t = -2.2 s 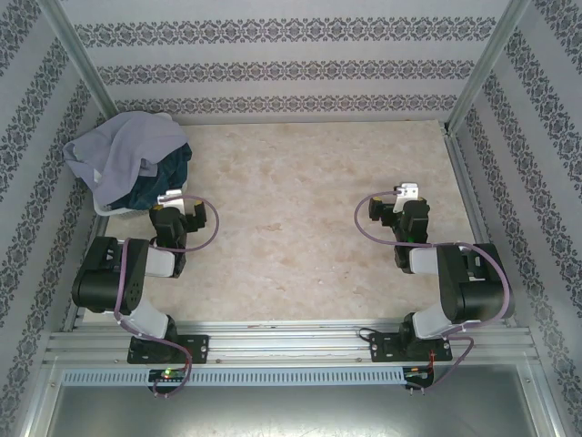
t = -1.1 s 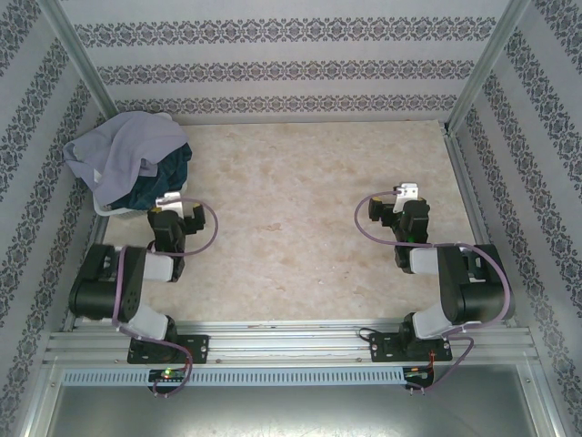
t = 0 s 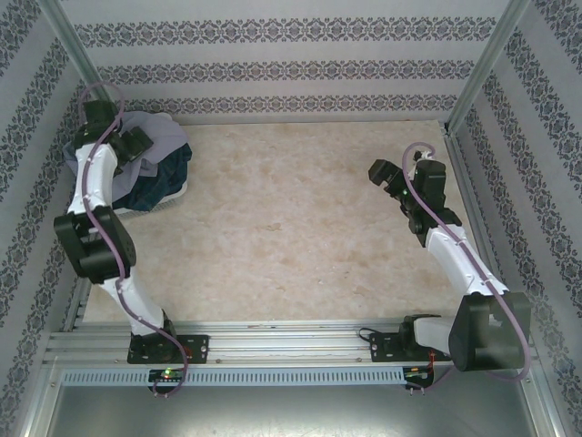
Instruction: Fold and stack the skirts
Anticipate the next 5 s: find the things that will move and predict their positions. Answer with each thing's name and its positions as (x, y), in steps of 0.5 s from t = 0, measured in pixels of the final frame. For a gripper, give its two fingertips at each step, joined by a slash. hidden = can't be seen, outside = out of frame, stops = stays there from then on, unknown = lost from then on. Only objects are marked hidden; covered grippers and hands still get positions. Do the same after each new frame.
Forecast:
lavender skirt: (124, 153) (165, 159) (252, 188) (292, 204) (293, 202) (304, 202) (318, 202) (325, 202) (323, 200) (316, 199) (289, 204)
robot's left gripper: (119, 164)/(143, 145) (157, 126)/(158, 125) (291, 174)/(293, 174) (247, 168)/(277, 161) (235, 214)/(261, 204) (262, 245)/(263, 244) (265, 159)/(266, 159) (261, 175)/(276, 167) (274, 175)/(297, 164) (272, 196)/(296, 187) (261, 230)/(284, 216)
robot's right gripper: (377, 166)/(400, 181) (376, 168)/(400, 183) (374, 169)/(396, 186) (334, 200)/(358, 213) (298, 222)/(314, 222) (315, 209)/(316, 209) (366, 150)/(366, 150) (322, 117)/(340, 124) (321, 168)/(344, 180) (317, 200)/(338, 217) (320, 165)/(339, 179)

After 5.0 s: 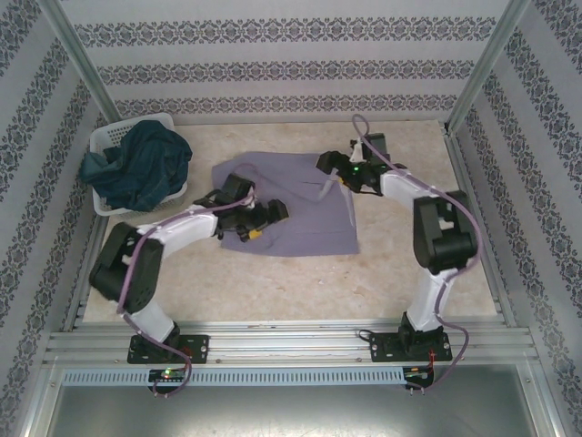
lavender skirt: (289, 204) (287, 206) (286, 205) (285, 204) (282, 201) (281, 202) (280, 201) (278, 197) (274, 201) (275, 204) (286, 172)
robot's left gripper: (261, 231)/(285, 217) (211, 233)/(236, 226) (230, 242)/(234, 241) (229, 222)/(229, 221) (227, 215)/(228, 215) (222, 215)/(222, 214) (221, 218)/(222, 218) (216, 217)/(216, 216) (201, 164)/(202, 163) (214, 179)/(214, 179) (212, 126)/(213, 126)
robot's right gripper: (319, 165)/(338, 179) (340, 207)/(361, 214) (338, 219)/(357, 225) (340, 224)/(355, 229) (341, 232)/(355, 237) (344, 230)/(362, 239) (336, 238)/(350, 244) (345, 235)/(345, 235) (364, 174)/(365, 174) (355, 179)/(355, 179) (369, 144)/(369, 145)

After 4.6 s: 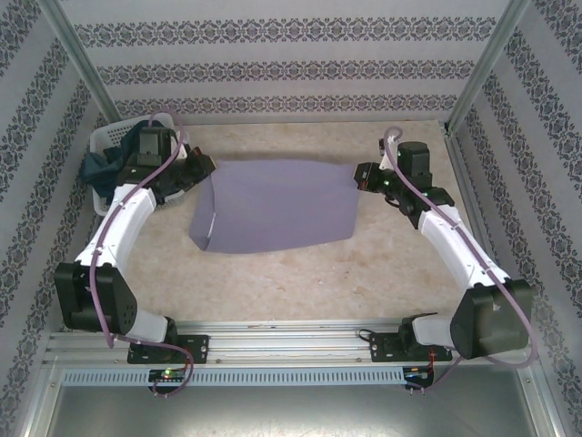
lavender skirt: (276, 204) (288, 164) (286, 223) (286, 230) (287, 232) stops
robot's left gripper: (213, 167)/(213, 167) (211, 126)/(212, 126) (220, 239)/(222, 237) (219, 258)/(230, 246) (214, 266)/(226, 255) (210, 282)/(223, 265) (214, 281)/(223, 265) (219, 275)/(221, 270) (219, 274)/(220, 273) (220, 276)/(221, 276) (224, 277)/(224, 277)
robot's right gripper: (356, 171)/(356, 171) (371, 143)/(371, 143) (353, 247)/(353, 247) (345, 260)/(359, 266) (344, 263)/(355, 268) (349, 266)/(362, 278) (353, 265)/(366, 281) (352, 264)/(365, 280) (345, 263)/(357, 278) (349, 273)/(362, 291) (350, 281)/(359, 293)

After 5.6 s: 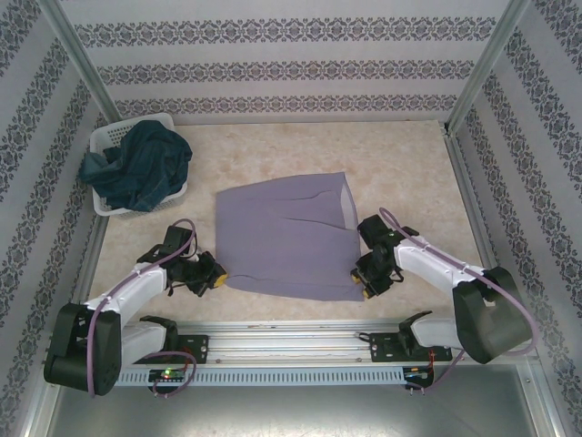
lavender skirt: (290, 238) (291, 234) (295, 195) (303, 132) (302, 91) (289, 204) (290, 217) (291, 204) (292, 192) stops
robot's left gripper: (226, 277)/(226, 276) (226, 277)/(226, 276) (211, 184)/(211, 184) (215, 67)/(216, 66) (218, 75)/(219, 75) (222, 259)/(223, 259) (219, 223)/(219, 222) (224, 188)/(225, 188) (225, 173)/(225, 173) (227, 169)/(227, 169) (219, 175)/(233, 168)
robot's right gripper: (357, 283)/(364, 292) (364, 281)/(364, 282) (376, 184)/(377, 184) (375, 76)/(375, 76) (386, 50)/(387, 50) (365, 246)/(366, 247) (365, 242)/(366, 242) (354, 178)/(355, 179) (357, 152)/(357, 152) (350, 147)/(350, 148) (345, 150)/(351, 153)

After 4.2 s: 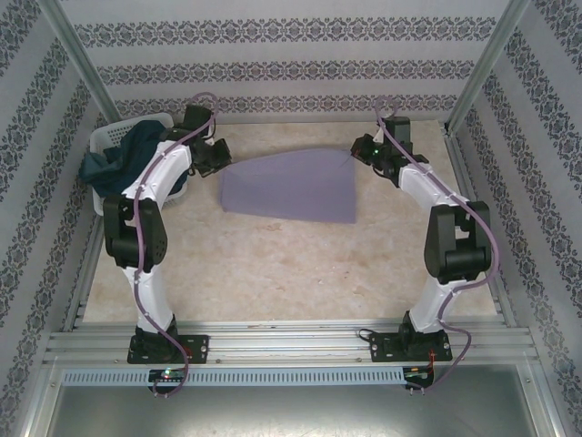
robot's left gripper: (225, 165)/(226, 164) (225, 177)/(226, 176) (214, 175)/(239, 161) (242, 199)/(265, 183) (239, 213)/(262, 197) (248, 178)/(268, 162) (239, 179)/(259, 163) (206, 187)/(230, 177) (210, 210)/(230, 202) (230, 204)/(240, 199) (240, 202)/(241, 202)
robot's right gripper: (354, 147)/(354, 147) (350, 149)/(350, 149) (341, 146)/(363, 160) (310, 180)/(332, 197) (319, 194)/(340, 211) (299, 151)/(316, 166) (311, 147)/(328, 163) (308, 155)/(326, 170) (309, 179)/(327, 195) (316, 178)/(334, 195) (316, 178)/(333, 196)

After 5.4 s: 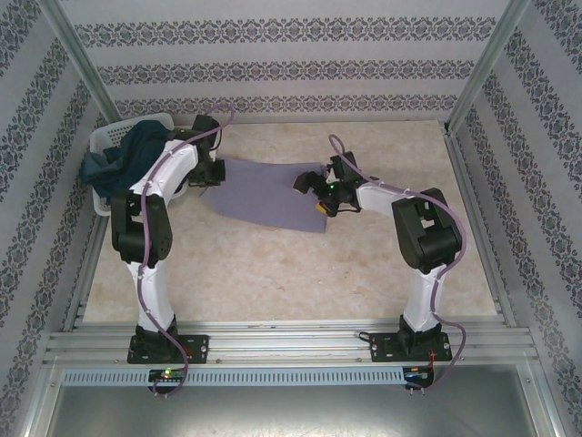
lavender skirt: (270, 195) (278, 196) (283, 197) (286, 198) (286, 198) (286, 198) (287, 198) (295, 201) (296, 210) (296, 219) (296, 220)
robot's left gripper: (212, 185)/(213, 185) (257, 169)/(259, 169) (270, 187)/(271, 187) (286, 186)/(289, 186) (302, 186)/(319, 183) (258, 162)/(281, 150) (240, 182)/(264, 168) (286, 183)/(309, 177) (278, 207)/(299, 194) (272, 170)/(298, 169) (276, 196)/(287, 200)
robot's right gripper: (297, 188)/(316, 205) (292, 187)/(308, 208) (304, 183)/(317, 206) (307, 181)/(318, 204) (328, 176)/(338, 200) (309, 183)/(326, 201) (302, 201)/(308, 205) (319, 207)/(322, 209) (316, 187)/(321, 190) (330, 180)/(346, 190) (318, 204)/(335, 212)

